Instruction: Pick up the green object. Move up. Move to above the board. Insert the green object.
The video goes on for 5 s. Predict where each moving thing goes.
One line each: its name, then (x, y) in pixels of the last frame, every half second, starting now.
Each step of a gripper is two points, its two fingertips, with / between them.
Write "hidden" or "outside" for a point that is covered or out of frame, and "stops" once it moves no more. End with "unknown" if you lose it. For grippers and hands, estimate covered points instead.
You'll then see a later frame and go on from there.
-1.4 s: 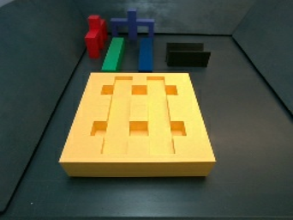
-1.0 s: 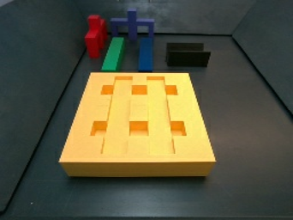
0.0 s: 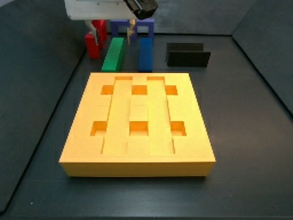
green rectangular bar: (114, 56) (114, 56) (114, 56) (114, 55) (115, 55) (115, 53) (115, 50) (115, 49) (114, 39) (109, 5) hidden
robot gripper: (98, 45)/(129, 45) (100, 54)/(129, 54) (102, 60)/(129, 59) (104, 59)/(126, 59) (107, 59)/(124, 58) (108, 57)/(123, 57) (108, 54)/(122, 53) (108, 52)/(122, 52) (107, 42)/(122, 42) (102, 5)/(118, 5) outside

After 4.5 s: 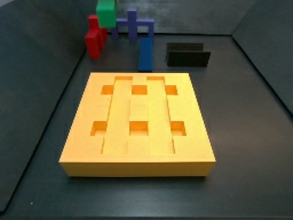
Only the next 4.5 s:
green rectangular bar: (109, 5) hidden hidden hidden hidden hidden hidden (112, 79) (110, 87) (111, 97)
robot gripper: (102, 5)/(118, 5) outside outside outside outside outside outside (98, 82)/(126, 81) (97, 89)/(124, 89) (98, 98)/(124, 98)

